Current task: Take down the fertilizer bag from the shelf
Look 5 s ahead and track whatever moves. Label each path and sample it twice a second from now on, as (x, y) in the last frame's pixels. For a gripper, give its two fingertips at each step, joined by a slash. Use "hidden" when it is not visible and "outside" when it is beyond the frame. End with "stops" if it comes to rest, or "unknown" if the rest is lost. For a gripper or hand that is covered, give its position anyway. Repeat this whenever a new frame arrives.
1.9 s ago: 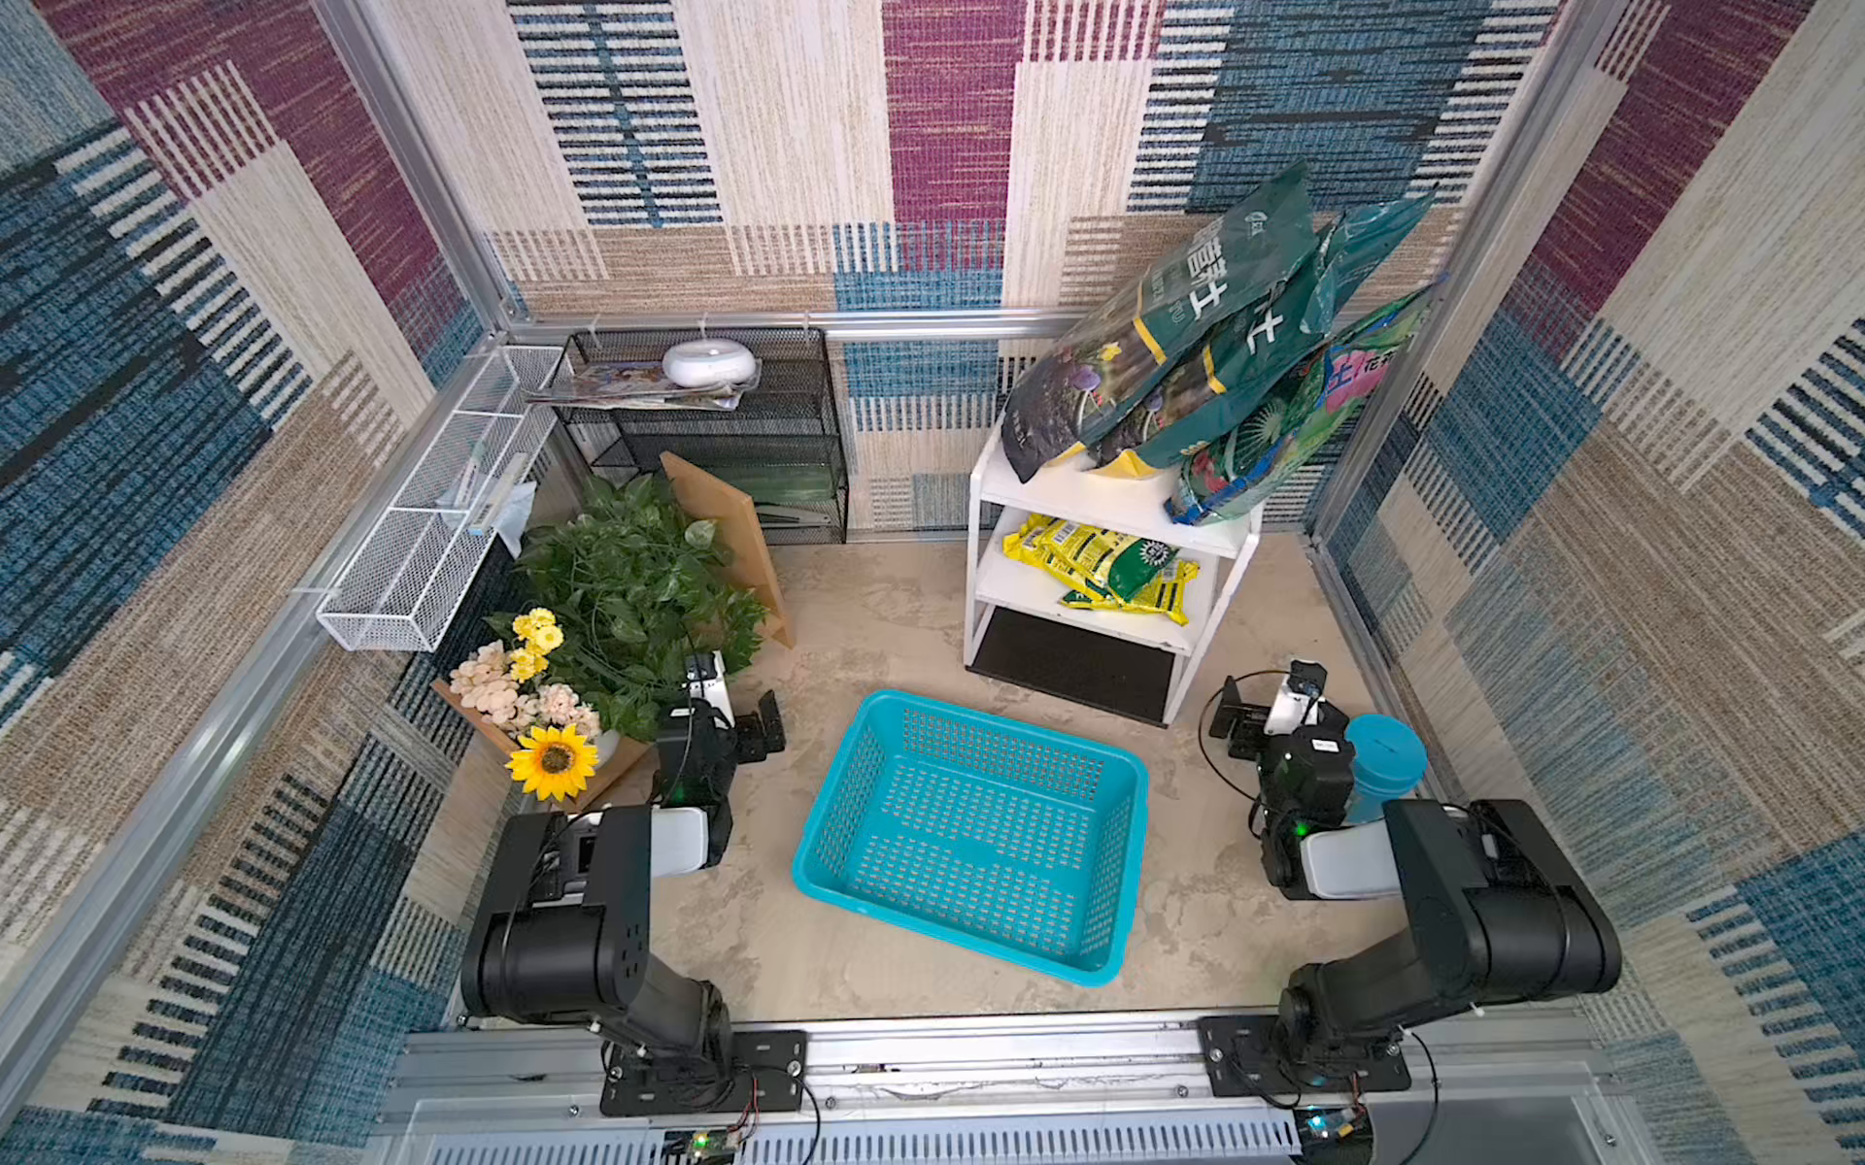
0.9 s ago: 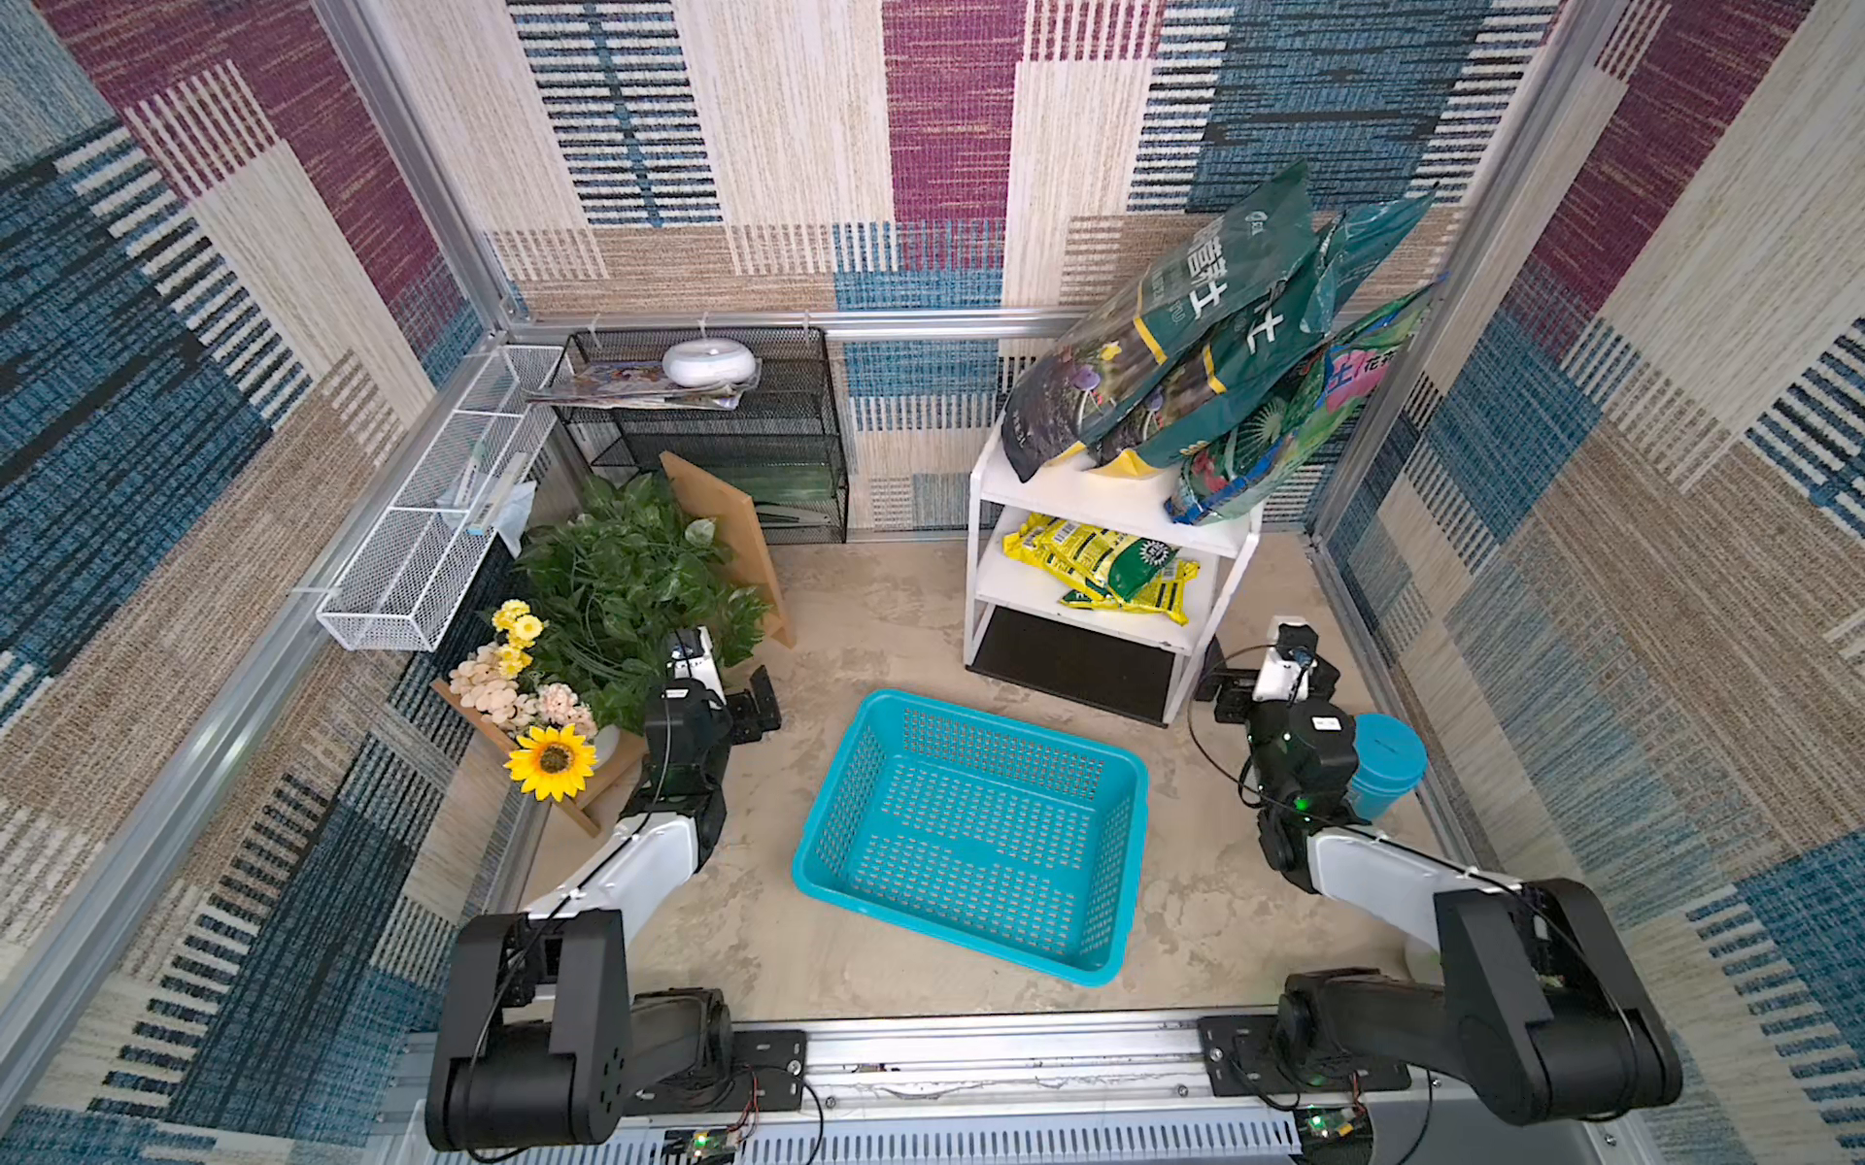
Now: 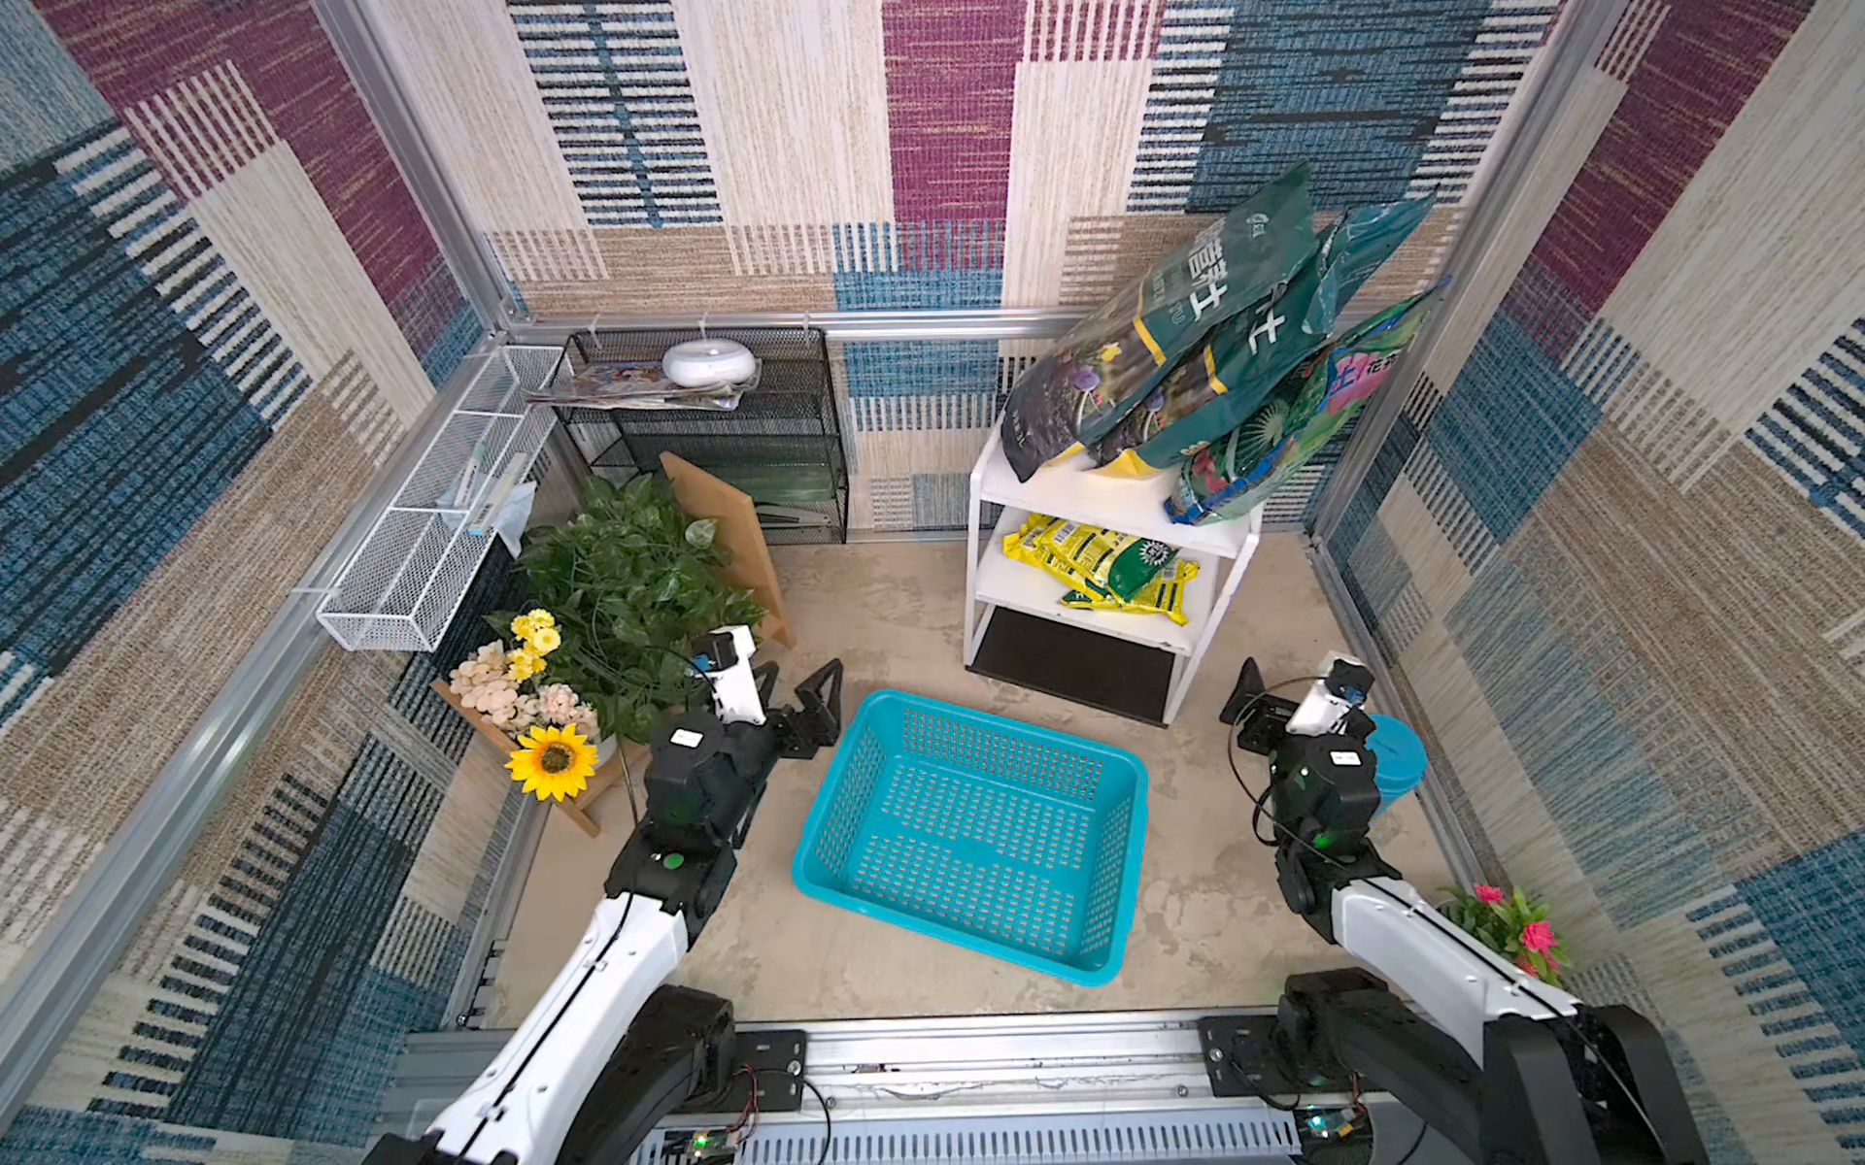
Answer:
large dark green soil bag: (1157, 326) (1157, 326) (1157, 326) (1157, 326) (1157, 326) (1158, 327) (1092, 349) (985, 524) (1013, 661) (1083, 699) (1092, 706)
robot's left gripper: (778, 665)/(840, 665) (905, 527)/(991, 564) (1102, 440)/(1189, 501) (1170, 356)/(1242, 415) (1130, 320)/(1193, 366) (1149, 348)/(1153, 350) (1043, 343)/(1047, 345) (936, 523)/(940, 525) (970, 672)/(974, 674) (1044, 726)/(1047, 728) (1060, 743)/(1063, 744)
robot's right gripper: (1253, 661)/(1332, 686) (1263, 664)/(1340, 696) (1271, 664)/(1346, 699) (1280, 660)/(1351, 699) (1243, 701)/(1308, 719) (1230, 706)/(1294, 721) (1223, 696)/(1286, 711) (1222, 696)/(1282, 709) (1216, 743)/(1273, 759) (1212, 755)/(1269, 773) (1211, 756)/(1269, 774)

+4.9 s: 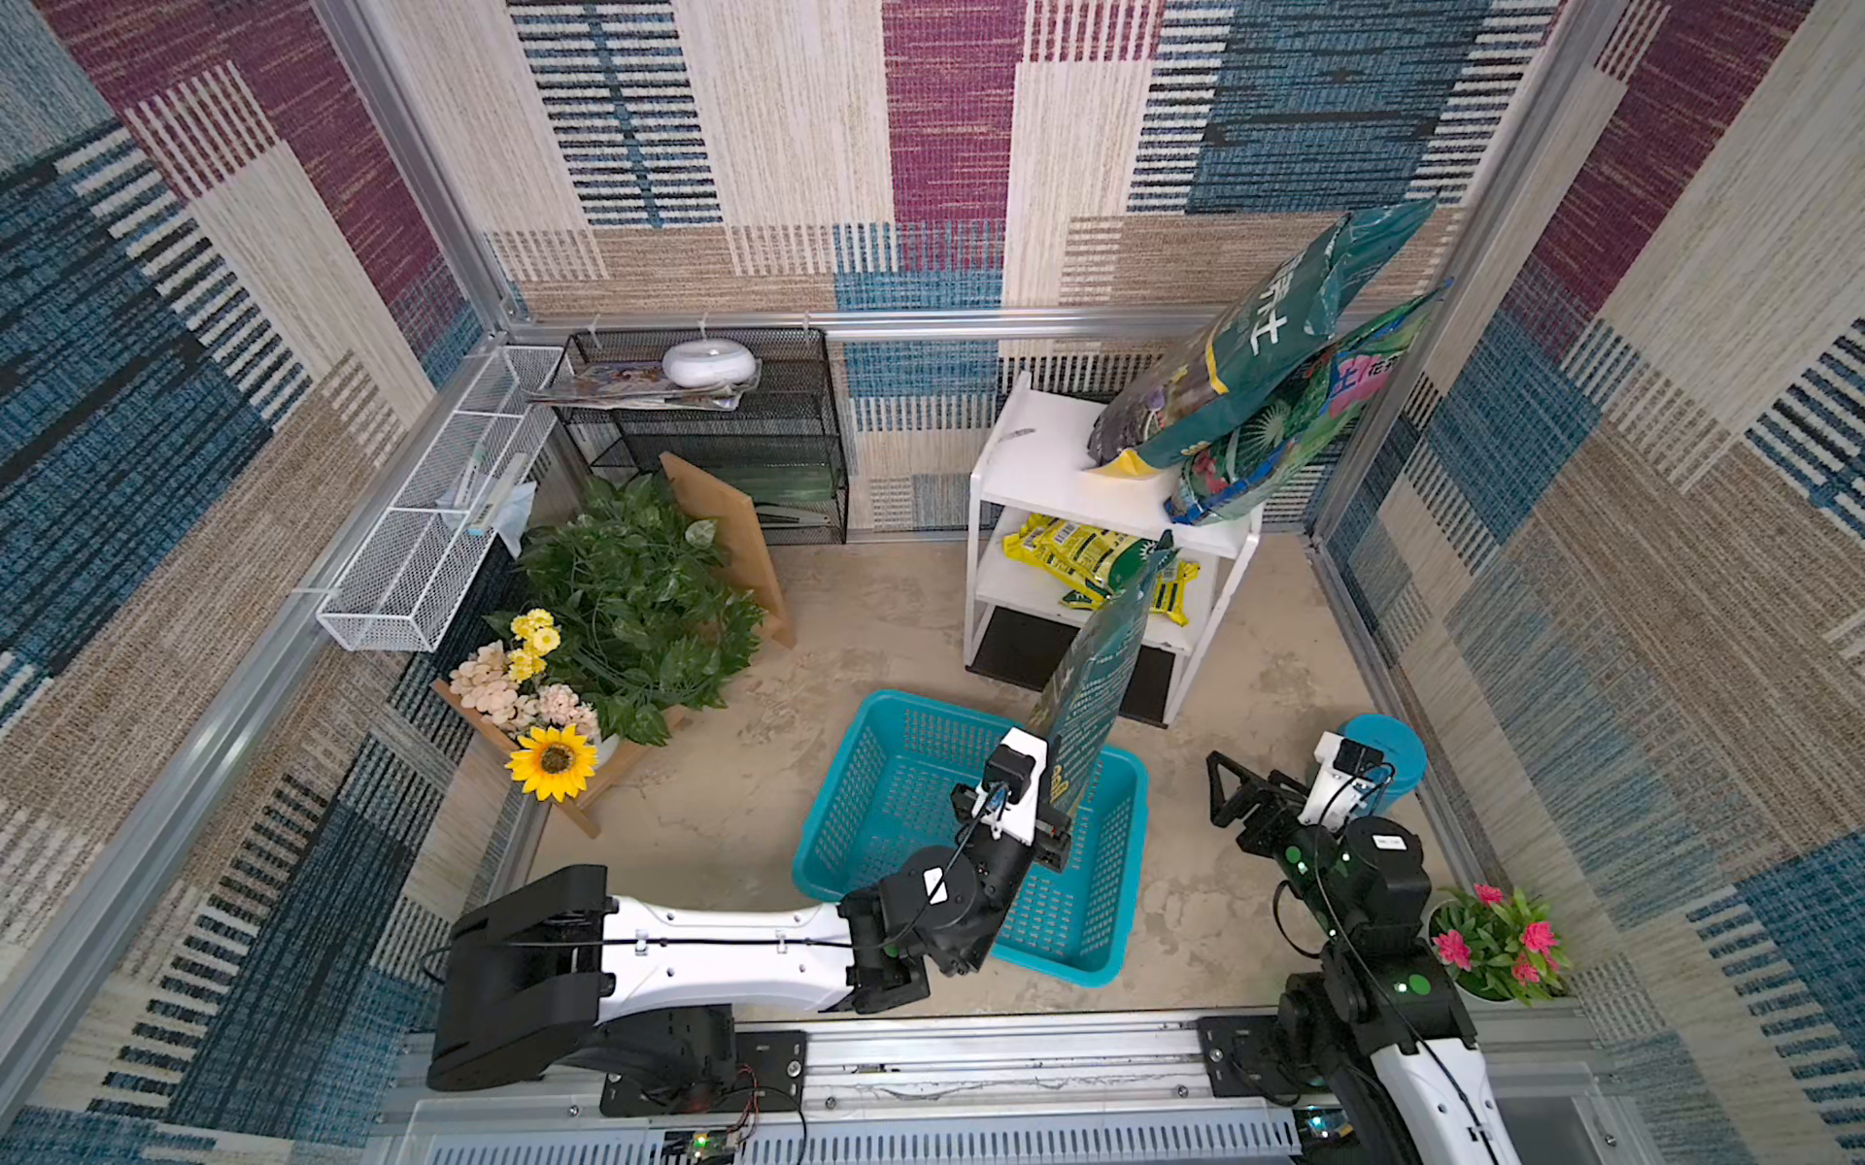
large dark green soil bag: (1090, 699) (1100, 735) (1112, 772) (1125, 803) stops
robot's left gripper: (1057, 736)/(1061, 738) (1090, 786)/(1093, 788) (1101, 821)/(1104, 822) (1104, 858)/(1142, 878) (1082, 846)/(1172, 914) (780, 633)/(879, 641) (818, 590)/(921, 627) (778, 605)/(868, 627) stops
robot's right gripper: (1211, 756)/(1269, 774) (1211, 756)/(1268, 774) (1209, 757)/(1266, 775) (1209, 757)/(1265, 775) (1215, 747)/(1272, 765) (1263, 632)/(1325, 644) (1207, 485)/(1262, 477) (1188, 321)/(1269, 323) (1213, 349)/(1334, 360) (1190, 286)/(1316, 297) (1253, 303)/(1288, 306)

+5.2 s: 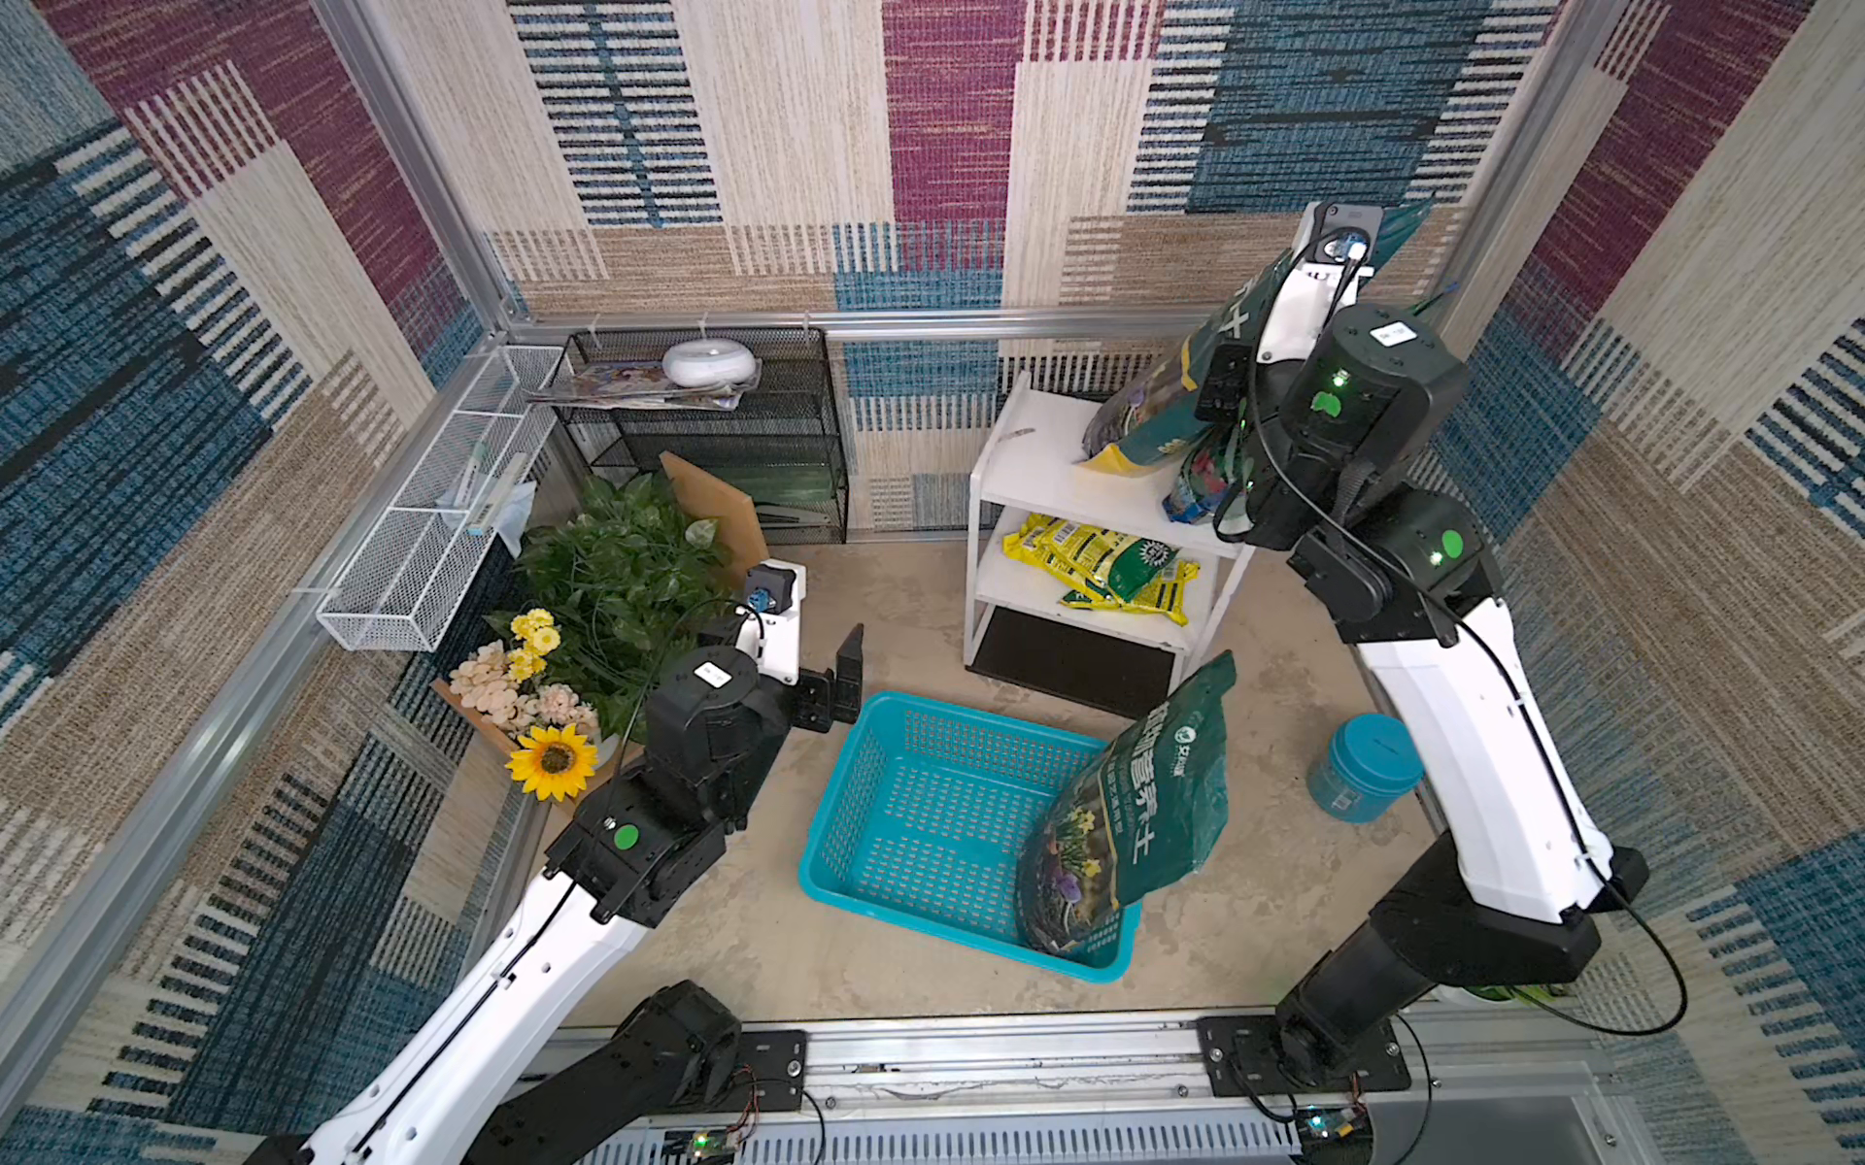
large dark green soil bag: (1241, 349) (1188, 382) (1153, 416) (1061, 533) (889, 786) (1018, 745) (1006, 798) (1017, 799) (1008, 816) stops
robot's left gripper: (767, 609)/(859, 629) (762, 608)/(854, 627) (703, 606)/(797, 606) (698, 605)/(792, 605) (691, 606)/(785, 605) (688, 606)/(782, 604) (687, 607)/(781, 605) (760, 612)/(810, 610) (863, 759)/(865, 758) (888, 806)/(890, 805) (913, 780)/(915, 779)
robot's right gripper: (1265, 302)/(1274, 302) (1206, 309)/(1211, 308) (1124, 398)/(1128, 396) (1005, 530)/(1010, 526) (966, 631)/(971, 626) (1020, 695)/(1025, 691) (1036, 767)/(1040, 764) (1072, 751)/(1075, 748) (1059, 779)/(1063, 776) (1071, 785)/(1075, 782) (1053, 808)/(1056, 805)

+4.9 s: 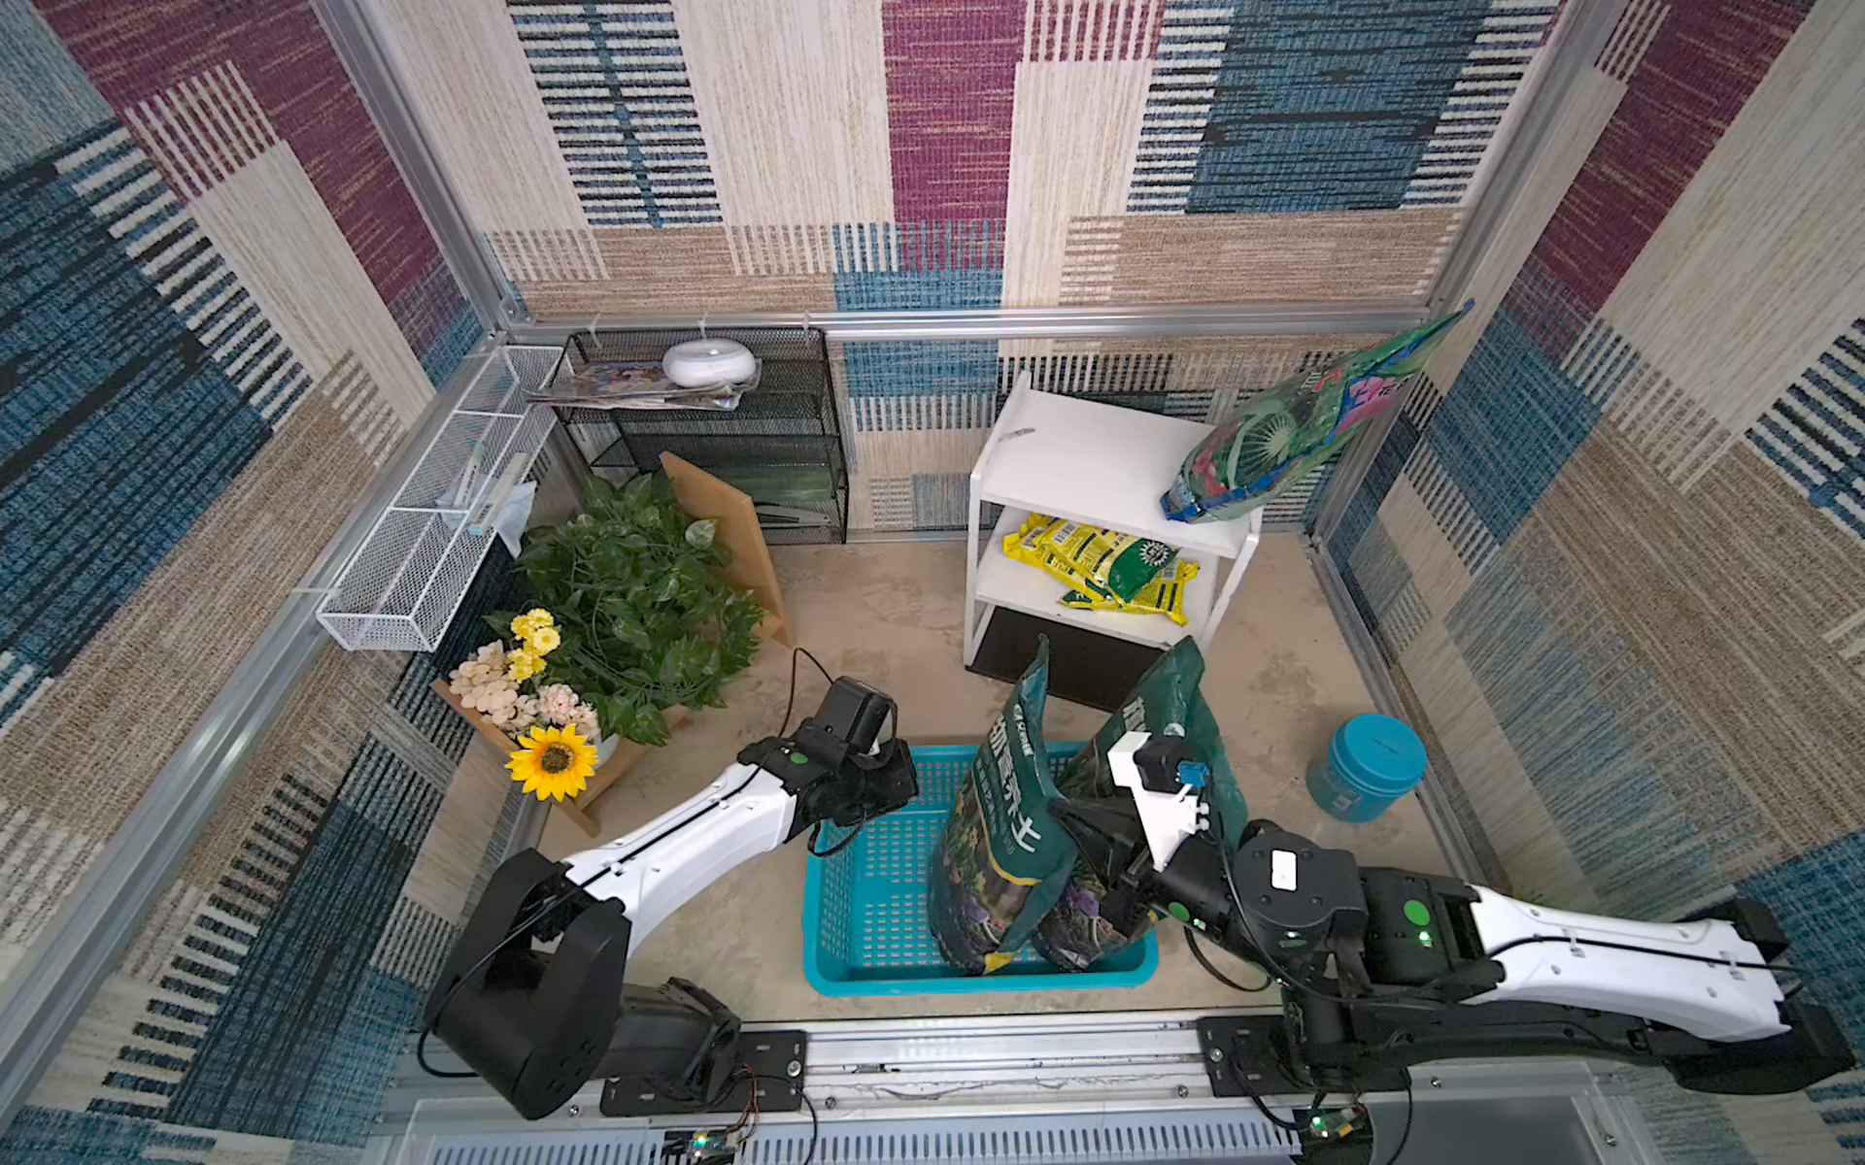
large dark green soil bag: (1002, 824) (1007, 823) (1029, 839) stops
green and blue floral bag: (1303, 422) (1303, 422) (1303, 422) (1303, 422) (1301, 423) (1283, 436) (1202, 479) (952, 659) (1014, 677) (932, 782) (918, 809)
robot's left gripper: (909, 788)/(912, 787) (920, 747)/(922, 746) (911, 713)/(945, 698) (800, 613)/(880, 599) (716, 623)/(802, 617) (702, 623)/(782, 614) (689, 623)/(762, 609) stops
robot's right gripper: (1053, 806)/(1056, 803) (1058, 824)/(1061, 821) (1094, 763)/(1158, 702) (1218, 514)/(1325, 516) (1268, 409)/(1386, 438) (1329, 385)/(1336, 386) (1205, 431)/(1211, 430) (1006, 533)/(1013, 530) (996, 649)/(1001, 647) (958, 720)/(963, 718) (957, 774)/(961, 772)

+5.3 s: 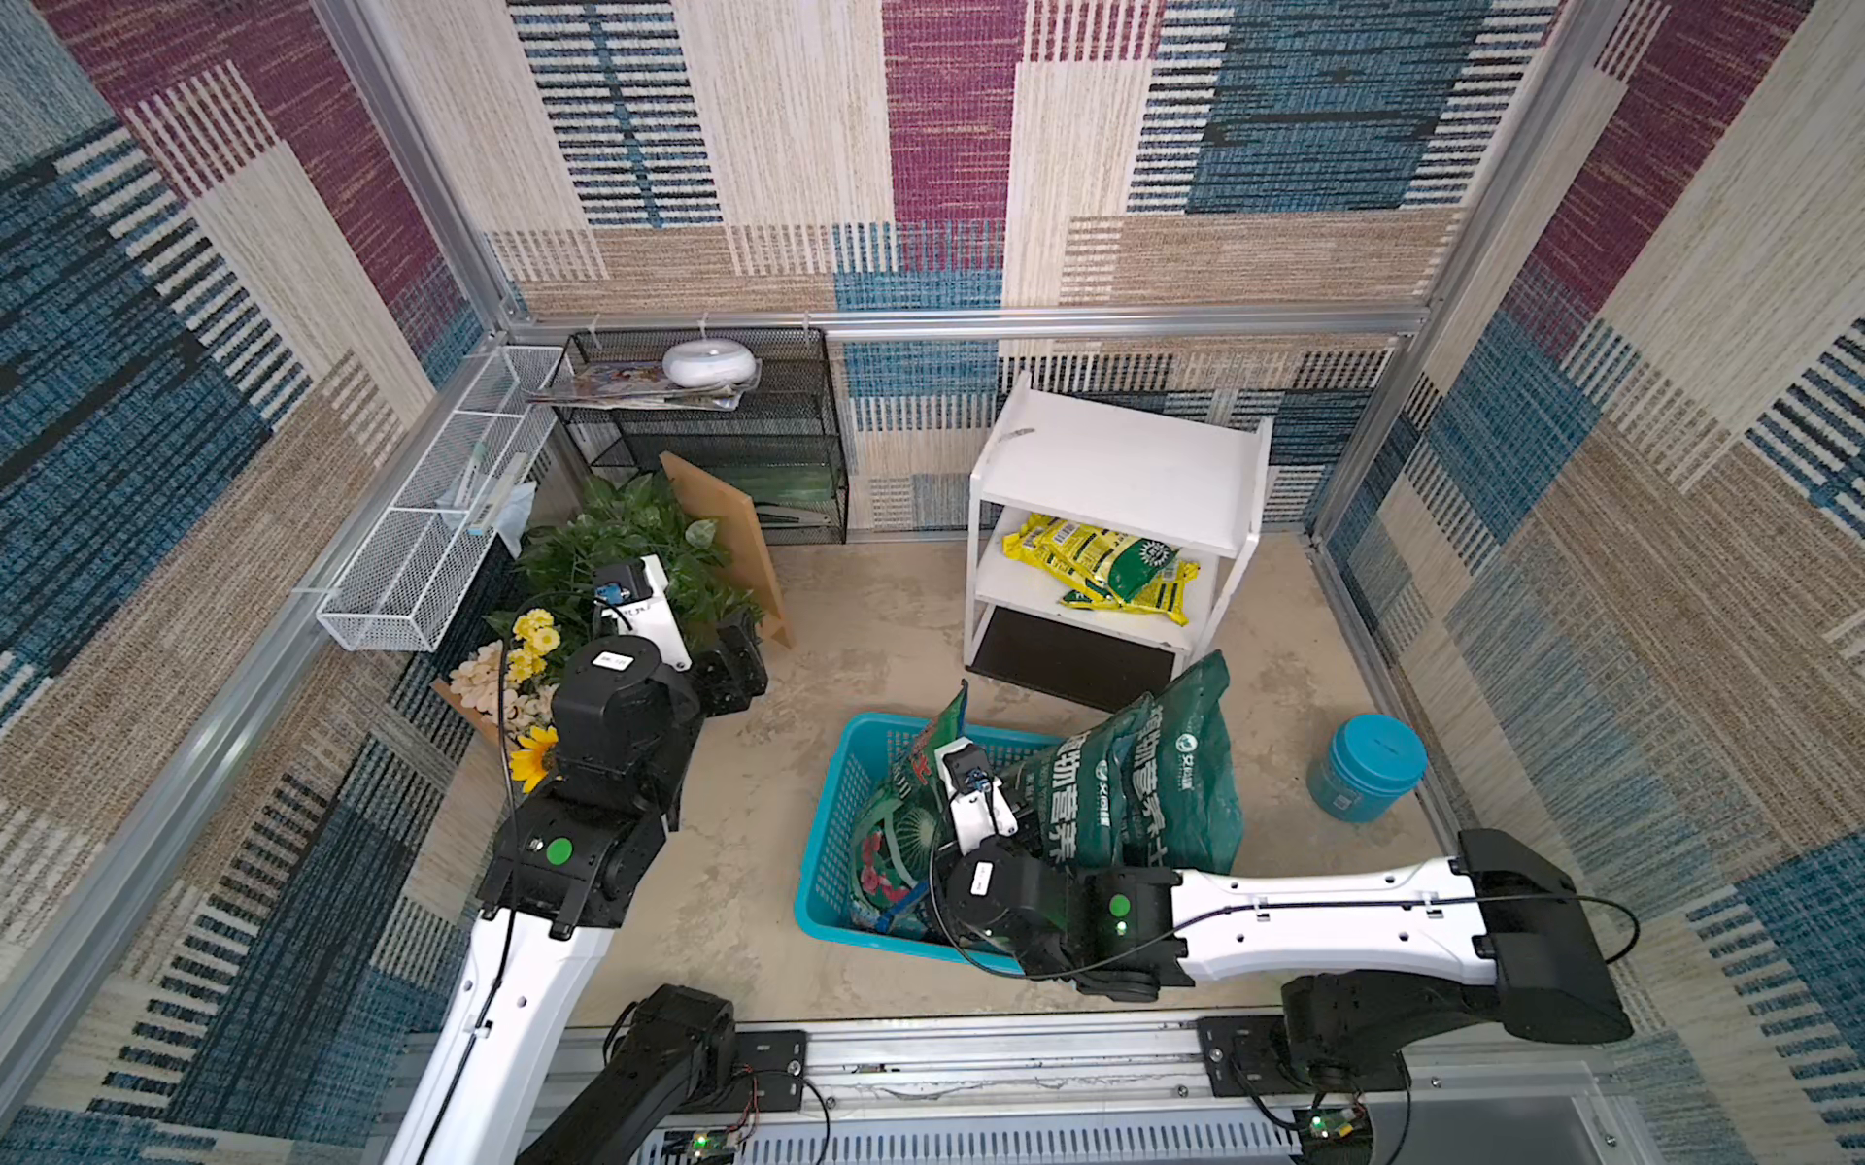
robot's left gripper: (675, 627)/(748, 612) (674, 627)/(747, 612) (682, 627)/(754, 613) (804, 629)/(851, 613) (926, 635)/(976, 623) (1010, 603)/(1052, 583) (1059, 585)/(1094, 557) (1064, 588)/(1095, 557) (1081, 576)/(1104, 552) (1107, 580)/(1132, 556) (1115, 572)/(1117, 570)
robot's right gripper: (941, 786)/(945, 784) (918, 818)/(922, 815) (875, 804)/(958, 756) (1031, 638)/(1124, 614) (1209, 648)/(1306, 649) (1247, 630)/(1348, 651) (1286, 628)/(1383, 659) (1284, 630)/(1379, 661) stops

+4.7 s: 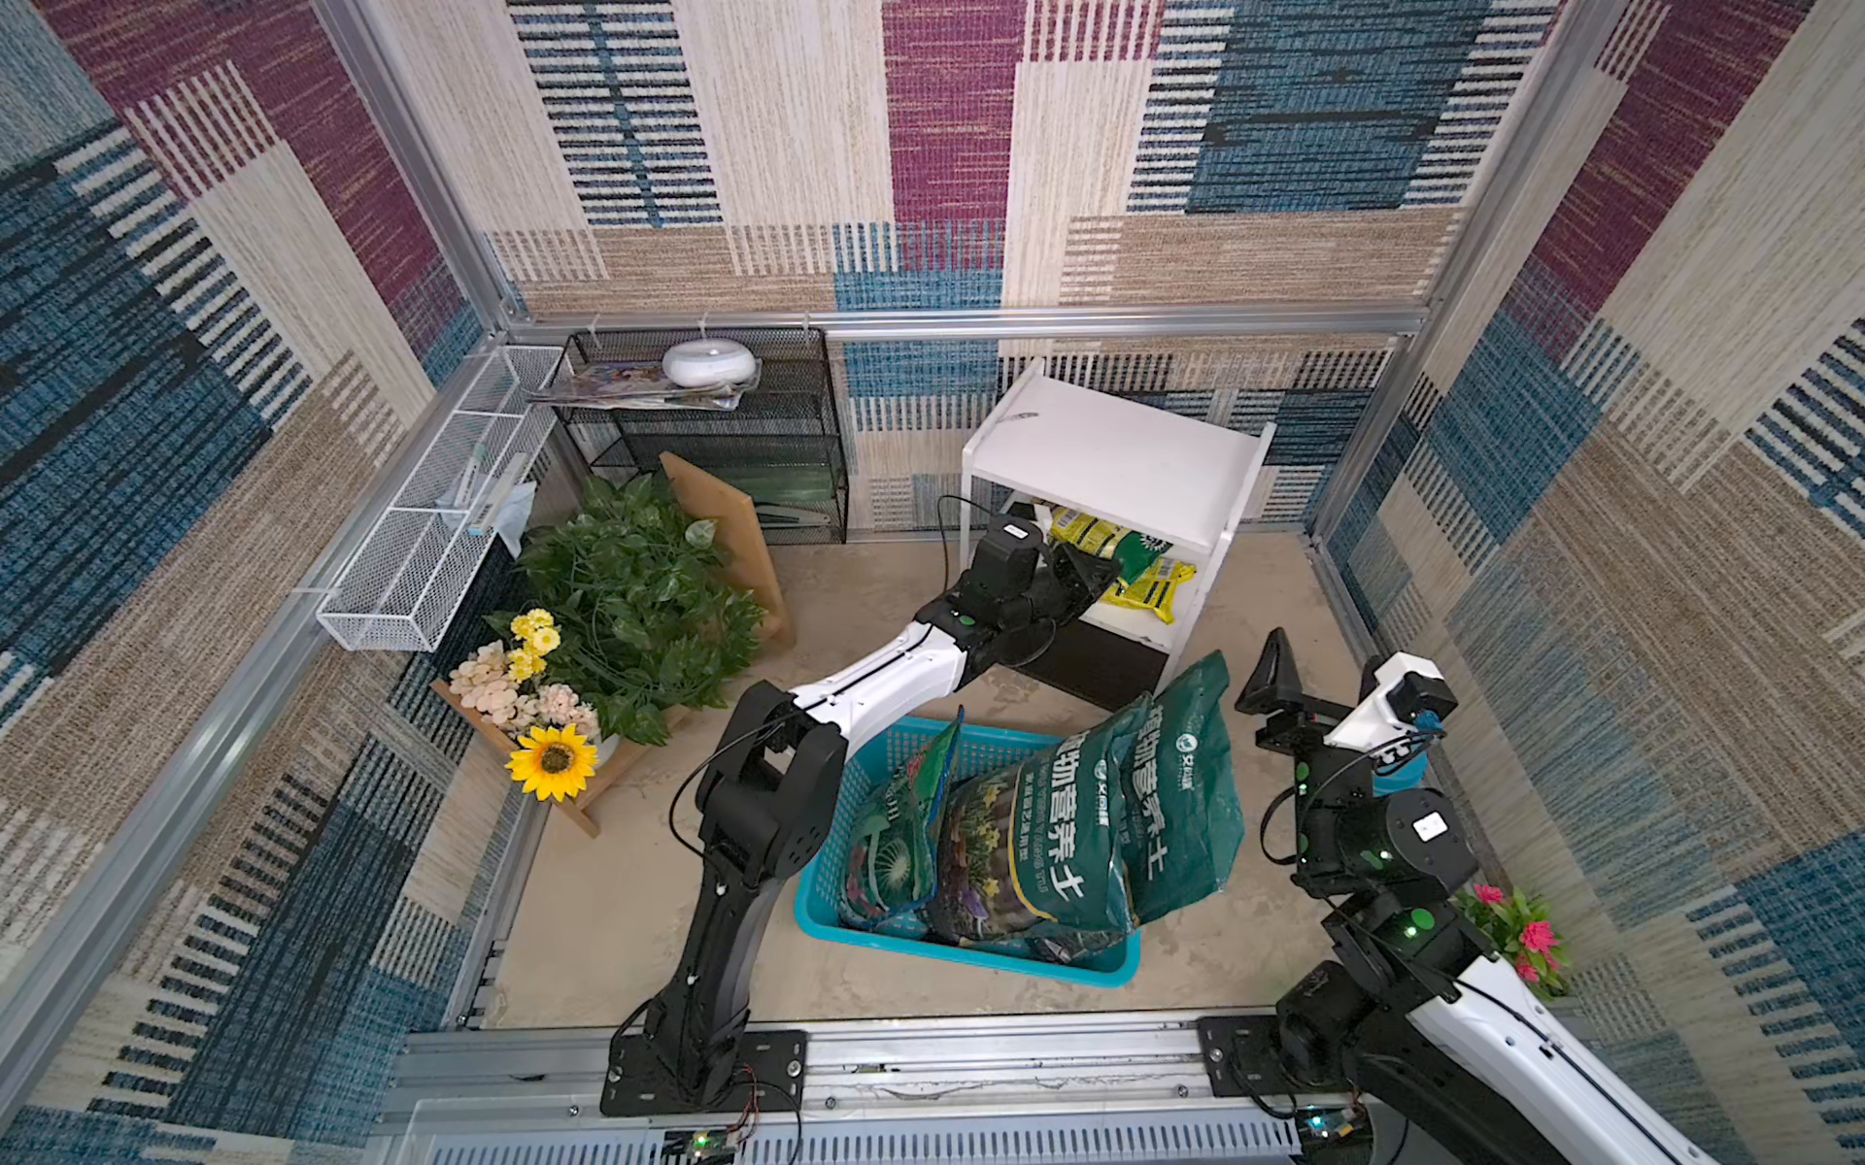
small yellow and green packet: (1104, 548) (1104, 548) (1104, 545) (1104, 545) (1104, 545) (1100, 545) (1092, 545) (1069, 545) (963, 583) (904, 692) (887, 729)
robot's left gripper: (1115, 575)/(1123, 568) (1109, 569)/(1111, 568) (1116, 584)/(1136, 567) (1131, 596)/(1158, 574) (1135, 594)/(1162, 574) (1131, 579)/(1148, 566) (1128, 575)/(1130, 574) (1097, 572)/(1099, 571) (966, 576)/(969, 575) (903, 644)/(906, 643) (896, 693)/(898, 692)
robot's right gripper: (1276, 631)/(1368, 658) (1275, 631)/(1367, 657) (1271, 632)/(1363, 658) (1275, 631)/(1368, 657) (1278, 632)/(1370, 658) (1275, 632)/(1367, 657) (1274, 632)/(1366, 656) (1271, 632)/(1362, 655) (1269, 635)/(1358, 656) (1248, 635)/(1337, 652) (1239, 634)/(1327, 650)

